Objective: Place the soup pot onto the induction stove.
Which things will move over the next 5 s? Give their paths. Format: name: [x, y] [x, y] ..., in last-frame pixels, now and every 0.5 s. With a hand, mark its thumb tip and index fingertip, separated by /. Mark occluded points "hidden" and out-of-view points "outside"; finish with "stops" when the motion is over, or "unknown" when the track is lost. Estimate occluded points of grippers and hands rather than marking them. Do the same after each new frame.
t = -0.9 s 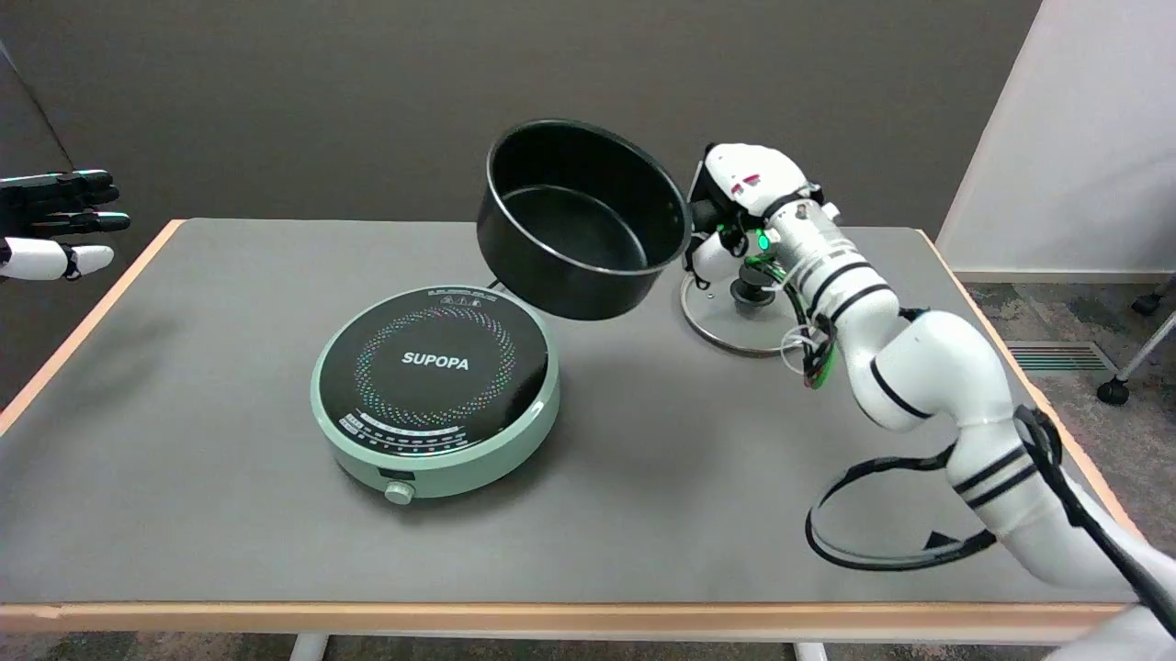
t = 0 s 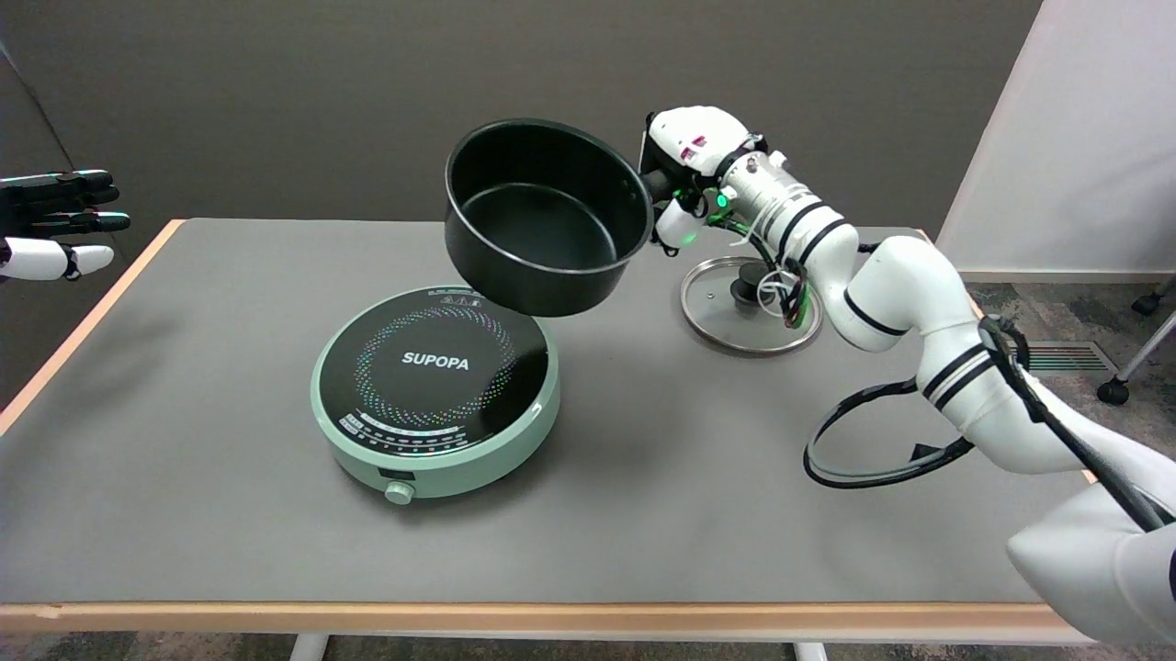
black soup pot: [553, 217] [541, 222] [529, 228] [488, 241] [451, 254] [429, 278] [418, 309] [415, 327] stops
right robot hand: [663, 242]/[656, 196] [656, 258]/[656, 210] [649, 274]/[656, 224] [607, 282]/[617, 233] [569, 288]/[582, 238] [545, 307]/[561, 255] [532, 334]/[549, 279] [526, 351]/[544, 295] [527, 354]/[545, 299] stops

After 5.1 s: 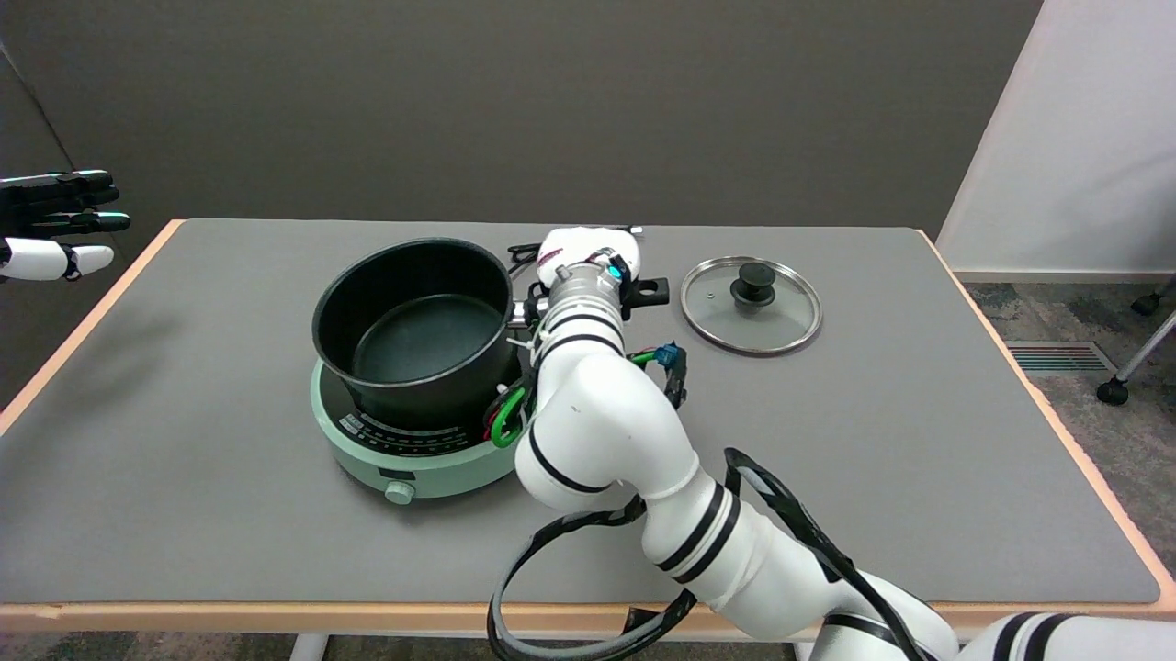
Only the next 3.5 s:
right robot hand: [531, 358]/[551, 303] [535, 358]/[555, 305] [535, 360]/[555, 307] [534, 362]/[555, 305] [529, 368]/[556, 279] [528, 375]/[563, 212] [544, 354]/[573, 173] [557, 323]/[581, 128]

